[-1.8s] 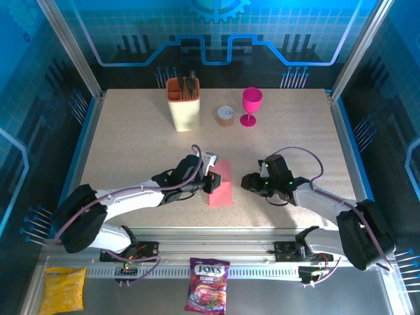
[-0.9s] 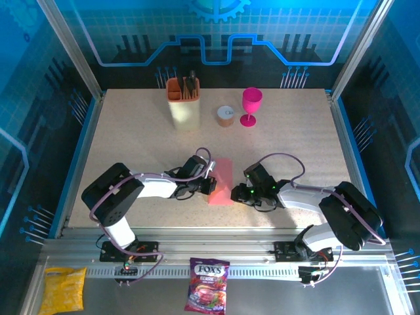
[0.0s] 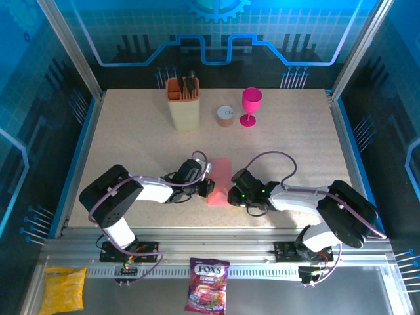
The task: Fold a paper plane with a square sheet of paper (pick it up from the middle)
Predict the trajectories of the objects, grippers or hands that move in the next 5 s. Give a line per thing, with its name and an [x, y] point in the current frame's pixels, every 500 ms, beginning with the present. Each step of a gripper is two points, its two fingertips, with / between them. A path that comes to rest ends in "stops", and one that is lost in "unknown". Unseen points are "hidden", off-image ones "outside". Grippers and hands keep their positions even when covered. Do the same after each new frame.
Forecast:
pink sheet of paper: [219, 182] [218, 184] [219, 184] [219, 184] [215, 182] [217, 179] [220, 179] [230, 178] [252, 175] [236, 187] [234, 185]
robot's left gripper: [213, 185]/[213, 185] [212, 186]/[212, 186] [212, 186]/[212, 186] [212, 186]/[212, 186] [212, 186]/[212, 186] [212, 185]/[212, 185] [212, 185]/[212, 185] [196, 173]/[205, 173] [174, 170]/[195, 167] [160, 163]/[183, 158] [160, 158]/[183, 155]
robot's right gripper: [230, 199]/[236, 200] [220, 189]/[228, 190] [222, 187]/[230, 189] [222, 190]/[230, 192] [213, 189]/[220, 191] [216, 179]/[223, 181] [219, 180]/[223, 182] [229, 171]/[230, 171] [254, 168]/[254, 167] [213, 180]/[225, 177] [241, 187]/[245, 188]

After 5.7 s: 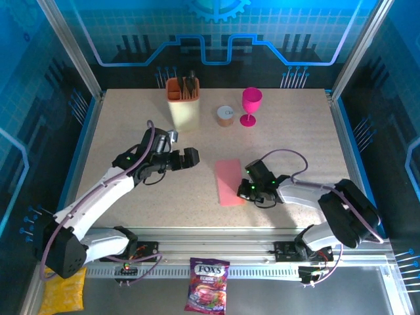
pink sheet of paper: [230, 182] [227, 182] [224, 182] [221, 180] [219, 178] [219, 178] [219, 178] [219, 178] [221, 177] stops
robot's left gripper: [176, 162]/[197, 158] [182, 173]/[200, 165] [190, 181]/[208, 174] [197, 182]/[217, 175] [202, 182]/[221, 176] [206, 183]/[225, 177] [208, 181]/[228, 175] [206, 180]/[226, 175] [210, 178]/[230, 174] [214, 177]/[231, 173] [212, 176]/[223, 174]
robot's right gripper: [240, 194]/[240, 194] [223, 175]/[223, 175] [229, 189]/[229, 189] stops

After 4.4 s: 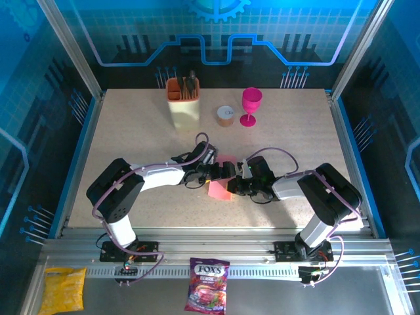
robot's left gripper: [214, 177]/[233, 173] [211, 174]/[223, 172] [216, 175]/[221, 175] [218, 176]/[218, 176] [214, 179]/[214, 179] [214, 180]/[214, 179] [214, 181]/[214, 181] [210, 164]/[215, 161] [217, 166]/[220, 165] [217, 170]/[217, 170] [216, 170]/[217, 170]
robot's right gripper: [227, 189]/[228, 189] [228, 189]/[228, 189] [228, 189]/[228, 189] [237, 185]/[240, 185] [220, 201]/[231, 195] [215, 201]/[224, 195] [222, 195]/[222, 194] [220, 198]/[221, 197] [220, 197]/[220, 197] [225, 189]/[225, 188] [223, 187]/[223, 187]

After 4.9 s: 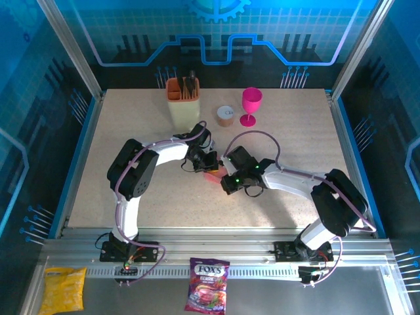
pink sheet of paper: [220, 174] [215, 179] [215, 180] [215, 180] [215, 181] [215, 181] [215, 181] [215, 180] stops
robot's left gripper: [217, 170]/[217, 170] [213, 161]/[214, 161] [208, 169]/[208, 169] [206, 172]/[206, 172] [206, 172]/[206, 172] [206, 172]/[206, 172] [206, 172]/[206, 172] [205, 163]/[206, 163] [212, 177]/[212, 177] [212, 179]/[212, 179] [210, 179]/[210, 179]
robot's right gripper: [224, 186]/[224, 186] [219, 196]/[220, 196] [218, 198]/[218, 198] [215, 191]/[216, 191] [221, 189]/[221, 189] [221, 190]/[222, 190] [221, 189]/[221, 189] [220, 189]/[220, 189] [219, 189]/[220, 189] [219, 189]/[219, 189] [222, 182]/[229, 181]

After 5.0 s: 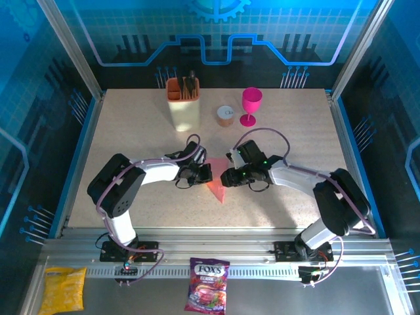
pink sheet of paper: [215, 177] [215, 177] [215, 177] [215, 177] [215, 177] [212, 179] [210, 180] stops
robot's left gripper: [210, 179]/[210, 179] [209, 179]/[210, 179] [209, 179]/[209, 179] [209, 179]/[209, 179] [209, 179]/[209, 179] [209, 179]/[209, 179] [208, 186]/[208, 186] [206, 186]/[207, 186] [211, 181]/[211, 181] [216, 187]/[216, 187] [210, 190]/[210, 189]
robot's right gripper: [222, 182]/[229, 181] [216, 194]/[219, 194] [212, 192]/[213, 192] [216, 195]/[216, 195] [221, 200]/[221, 200] [236, 201]/[236, 201] [220, 190]/[221, 190] [223, 193]/[223, 193] stops

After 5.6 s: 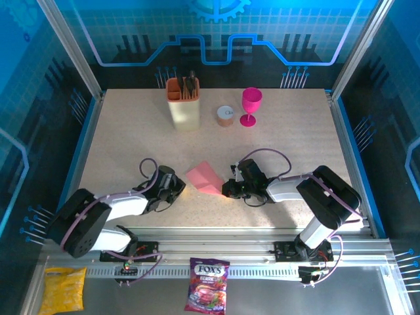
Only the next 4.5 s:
robot's left gripper: [183, 185]/[183, 185] [205, 183]/[205, 183] [206, 188]/[206, 188] [206, 188]/[206, 188] [206, 188]/[207, 188] [204, 185]/[204, 185] [208, 187]/[209, 187] [206, 185]/[210, 184] [194, 187]/[203, 181] [191, 191]/[198, 185]
robot's right gripper: [223, 192]/[224, 192] [223, 192]/[223, 192] [224, 192]/[224, 192] [215, 191]/[216, 191] [220, 195]/[220, 195] [240, 201]/[241, 201] [226, 186]/[226, 186] [220, 189]/[220, 189] stops

